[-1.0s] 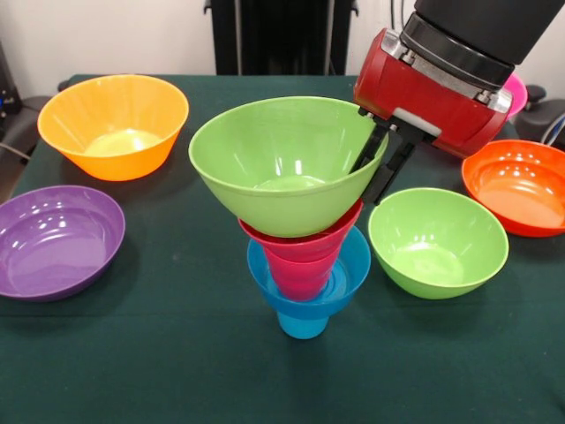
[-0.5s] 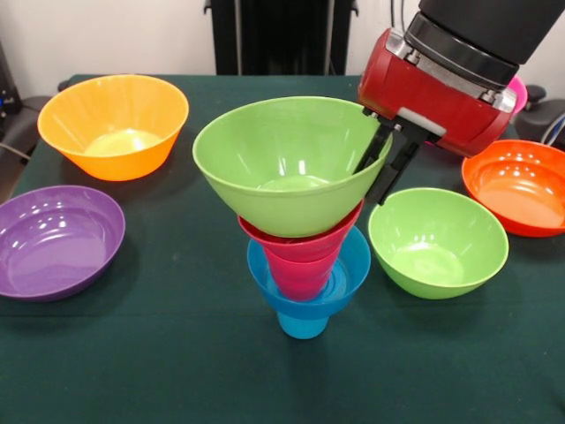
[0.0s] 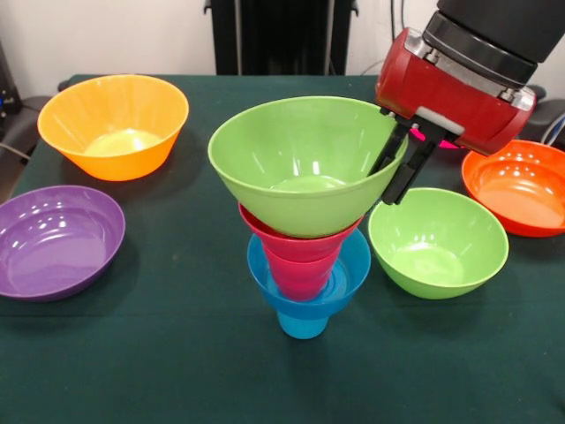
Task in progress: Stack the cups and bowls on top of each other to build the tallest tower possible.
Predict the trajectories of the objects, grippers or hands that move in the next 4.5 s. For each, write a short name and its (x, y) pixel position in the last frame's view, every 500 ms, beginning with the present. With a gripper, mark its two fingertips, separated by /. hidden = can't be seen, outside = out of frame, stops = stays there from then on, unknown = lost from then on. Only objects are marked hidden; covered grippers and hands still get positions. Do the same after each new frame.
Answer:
large green bowl: (308, 166) (313, 168) (306, 174) (300, 176) (296, 171) (298, 172) (314, 219) (331, 227) hidden hidden
small pink-red bowl: (301, 215) (303, 217) (301, 220) (298, 220) (295, 216) (296, 220) (307, 258) (319, 267) hidden hidden
pink-red cup: (302, 263) (303, 265) (301, 266) (299, 266) (296, 264) (297, 266) (305, 287) (316, 294) (339, 382) hidden
small blue bowl: (308, 268) (309, 269) (307, 270) (306, 270) (304, 267) (305, 269) (311, 298) (317, 302) (327, 357) (278, 350)
light blue cup: (303, 307) (303, 307) (302, 308) (301, 308) (301, 307) (300, 307) (304, 314) (307, 315) (305, 313) (286, 289)
robot gripper: (365, 183)/(390, 201) (371, 184)/(395, 204) (365, 190)/(390, 210) (359, 192)/(384, 212) (355, 190)/(379, 207) (338, 186)/(390, 213) (334, 186)/(395, 216) (339, 178)/(404, 206) (355, 138)/(423, 169) (353, 116)/(424, 149)

